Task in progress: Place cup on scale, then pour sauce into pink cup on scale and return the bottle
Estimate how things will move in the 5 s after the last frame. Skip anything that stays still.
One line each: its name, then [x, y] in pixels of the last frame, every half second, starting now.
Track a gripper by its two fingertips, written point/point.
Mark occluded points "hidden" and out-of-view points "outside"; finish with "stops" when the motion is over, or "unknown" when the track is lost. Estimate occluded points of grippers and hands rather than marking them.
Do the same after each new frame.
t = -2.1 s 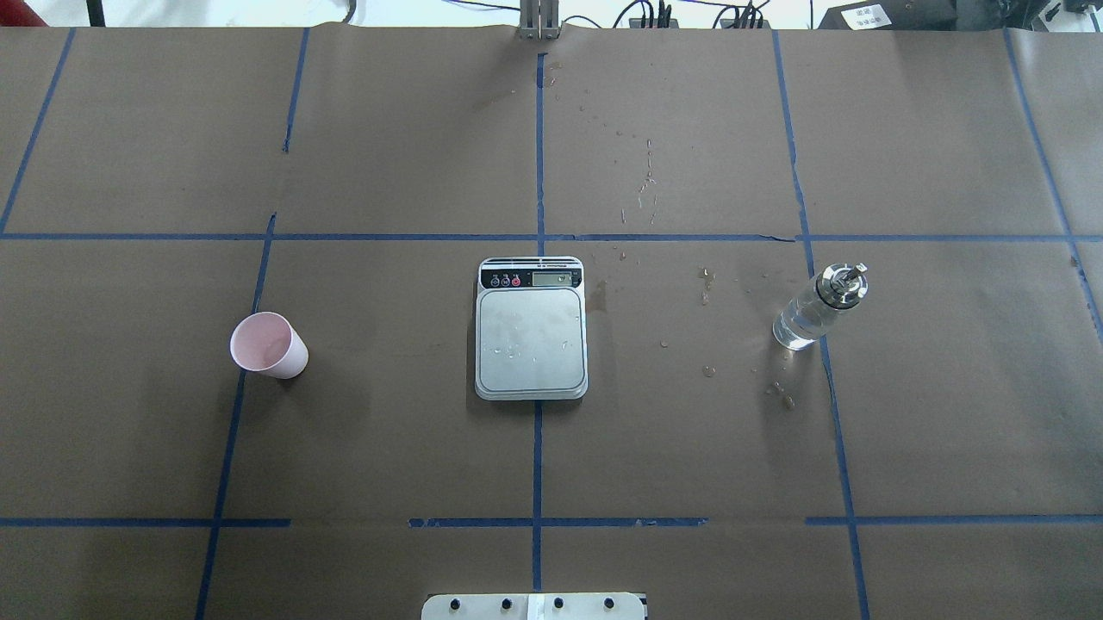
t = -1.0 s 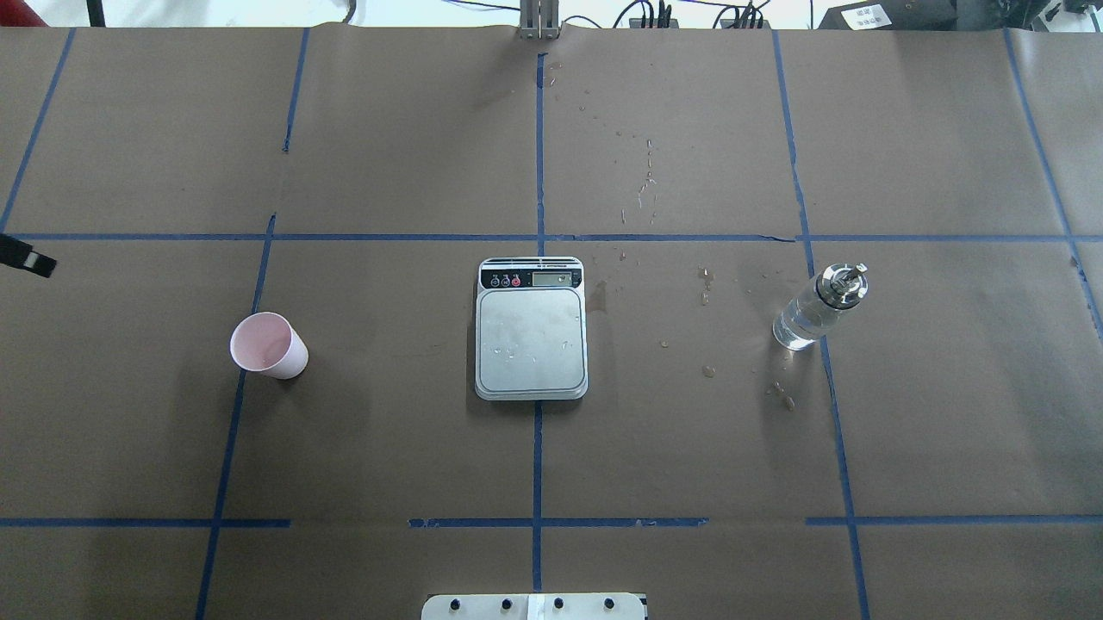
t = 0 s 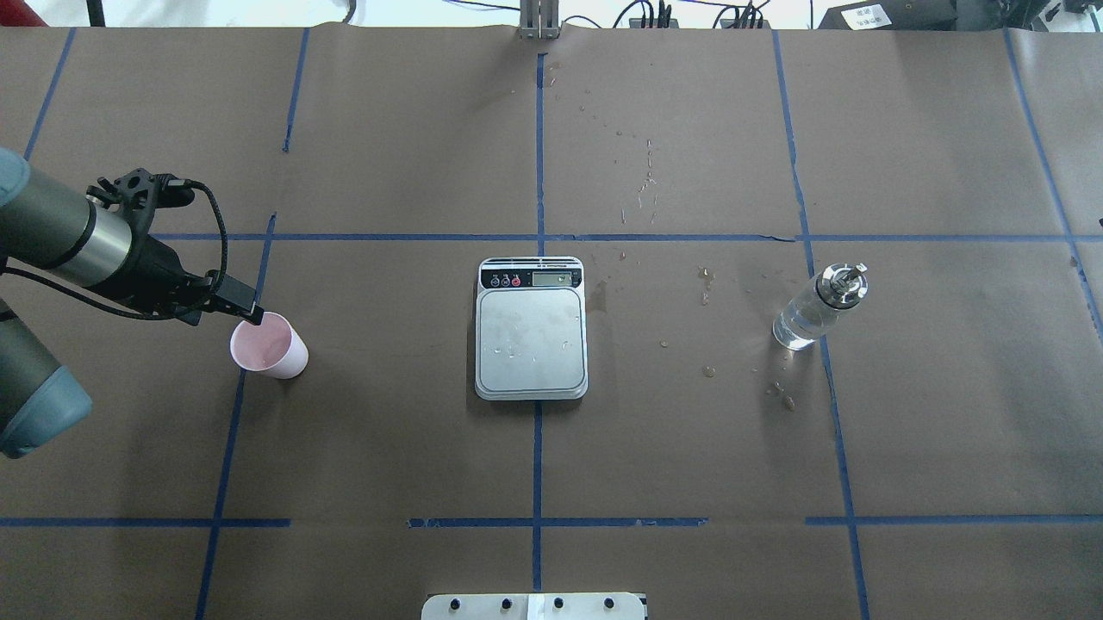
pink cup: [269, 346] [269, 346] [271, 346] [305, 329] [395, 305] [500, 307] [527, 317] stops
robot's left gripper: [201, 319]/[258, 319] [213, 338]/[268, 339] [228, 347]/[268, 348] [255, 348]/[257, 348] [369, 299]/[371, 298] [475, 316]/[477, 316] [498, 328]/[501, 327] [500, 323]/[502, 323] [497, 321]/[520, 315] [478, 272]/[516, 260] [461, 254]/[499, 242]
robot's right gripper: outside [1101, 236]/outside [1101, 237]/outside [1099, 237]/outside [1096, 236]/outside [1094, 237]/outside [1092, 239]/outside [1091, 240]/outside [1084, 238]/outside [997, 224]/[1043, 229] [887, 257]/[938, 272]

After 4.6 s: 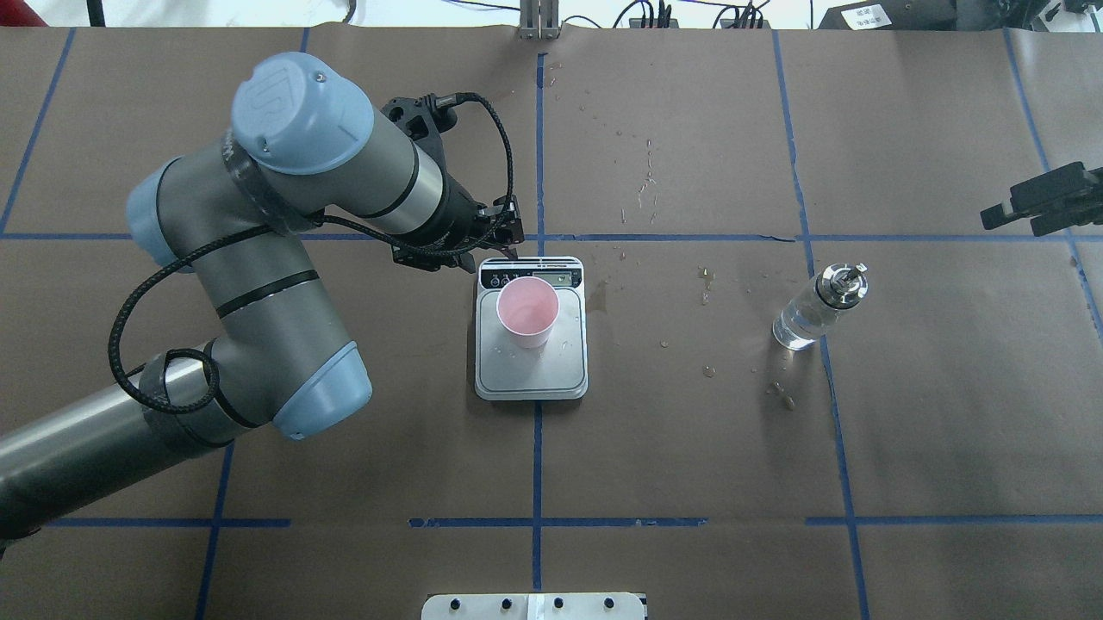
robot's left gripper: [475, 268]/[513, 256] [460, 251]/[497, 239] [444, 230]/[481, 217] [377, 203]/[415, 195] [298, 183]/[336, 180] stops
robot's right gripper: [983, 224]/[1030, 231] [877, 267]/[929, 281] [840, 330]/[901, 334] [808, 366]/[875, 364] [815, 368]/[884, 364] [801, 357]/[871, 353] [791, 356]/[859, 352] [793, 348]/[861, 344] [800, 332]/[868, 330] [783, 319]/[851, 318] [785, 317]/[852, 316]

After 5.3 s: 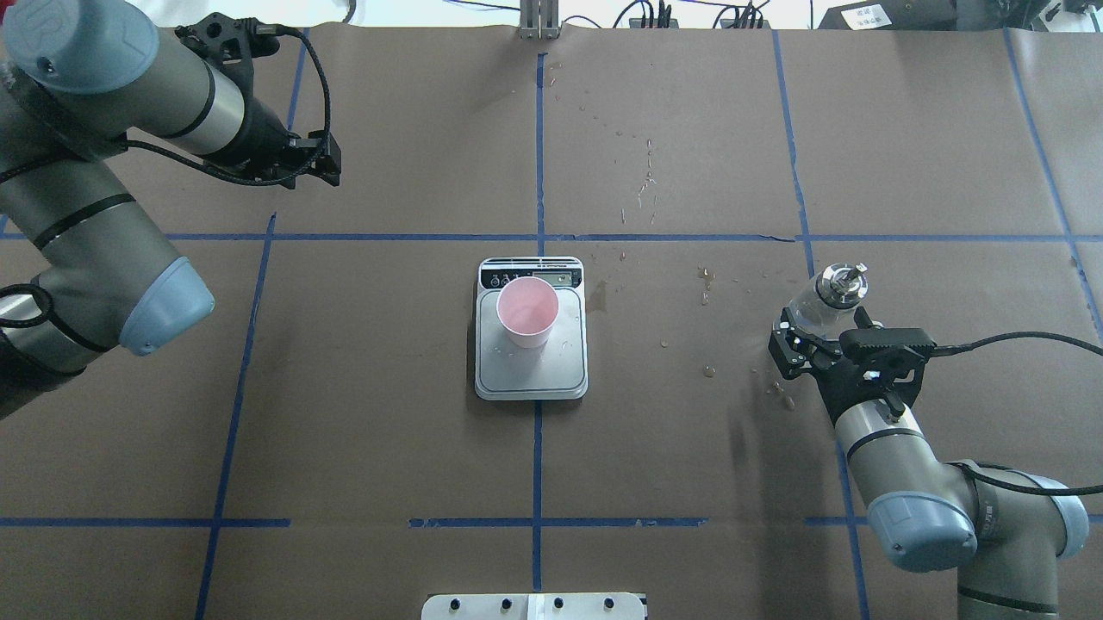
clear glass bottle with metal spout: [819, 307] [819, 307] [819, 307] [817, 301] [807, 282] [770, 275] [733, 268] [697, 263] [675, 271] [672, 253] [673, 244]
robot's right gripper: [787, 313]/[854, 312] [791, 304]/[859, 303] [780, 300]/[847, 300] [782, 294]/[833, 293] [774, 269]/[821, 263] [738, 260]/[788, 247] [696, 248]/[743, 229] [679, 263]/[723, 241] [658, 272]/[698, 249] [659, 245]/[695, 223] [665, 234]/[695, 211]

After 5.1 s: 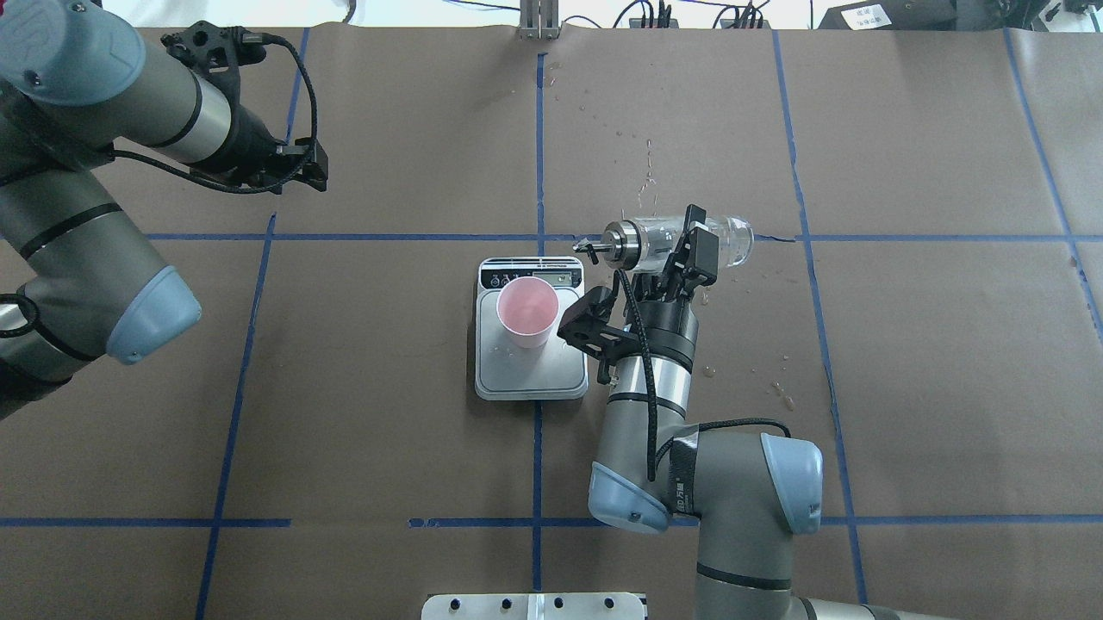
clear glass bottle with metal spout: [674, 243] [669, 241] [660, 236] [658, 233] [657, 231] [657, 227] [657, 224] [657, 222] [660, 226] [665, 249] [670, 264]
robot's right gripper: [665, 234]/[695, 210] [663, 232]/[688, 207] [657, 228]/[675, 201] [656, 227]/[669, 199] [657, 224]/[664, 196] [658, 220]/[661, 192] [660, 217]/[660, 190] [660, 215]/[660, 188] [659, 217]/[668, 190] [655, 237]/[686, 212] [637, 259]/[684, 246]

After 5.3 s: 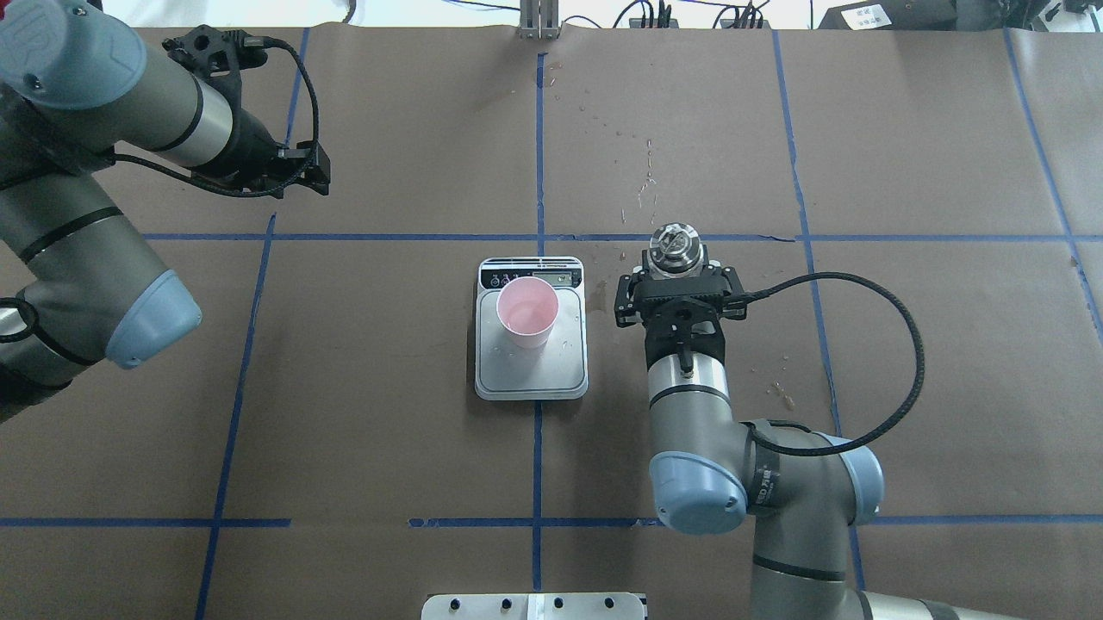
clear glass bottle with metal spout: [672, 270] [775, 264] [808, 279] [815, 284] [817, 292] [820, 299] [823, 305] [828, 308] stops
robot's right gripper: [652, 256]/[702, 251] [740, 248]/[788, 257] [779, 260]/[824, 274] [788, 264]/[835, 278] [788, 272]/[834, 285] [792, 282]/[837, 296] [796, 286]/[841, 300] [801, 288]/[847, 302] [792, 291]/[856, 311] [792, 308]/[858, 325] [793, 332]/[861, 347]

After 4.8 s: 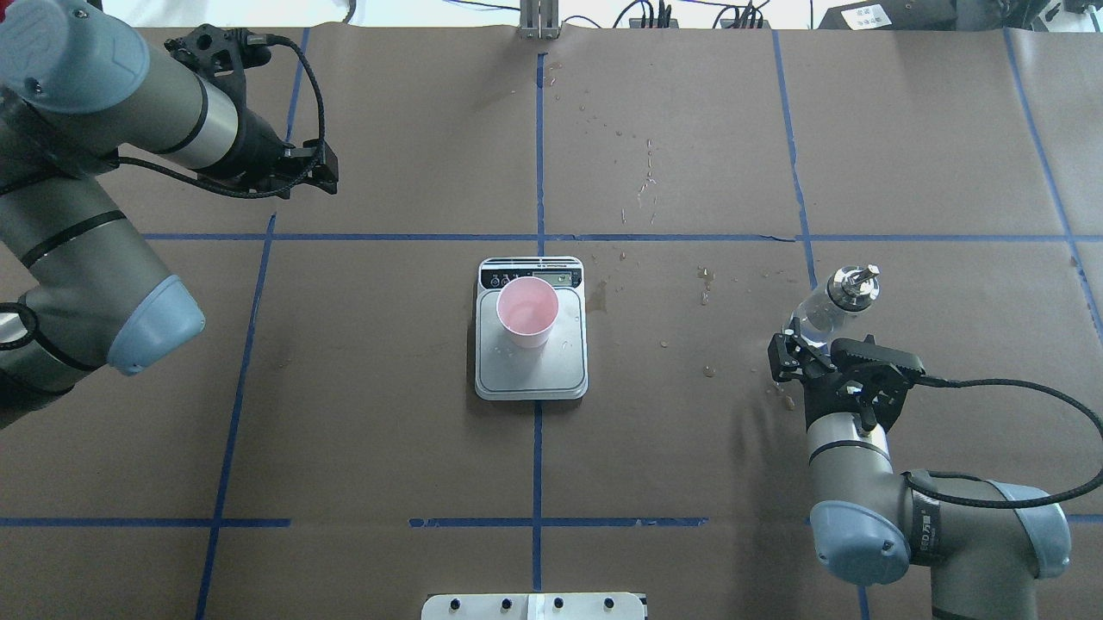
robot's left gripper: [289, 193]/[333, 188] [291, 195]/[334, 190] [292, 196]/[336, 191] [293, 199]/[336, 195] [284, 204]/[325, 205] [236, 188]/[277, 195] [134, 174]/[174, 185] [11, 167]/[48, 182] outside/[15, 228] outside outside
robot's right gripper: [796, 324]/[864, 340] [803, 348]/[872, 360] [856, 354]/[929, 365] [899, 355]/[971, 363] [938, 336]/[1009, 339] [1003, 299]/[1075, 295] [1059, 231]/outside outside outside outside outside

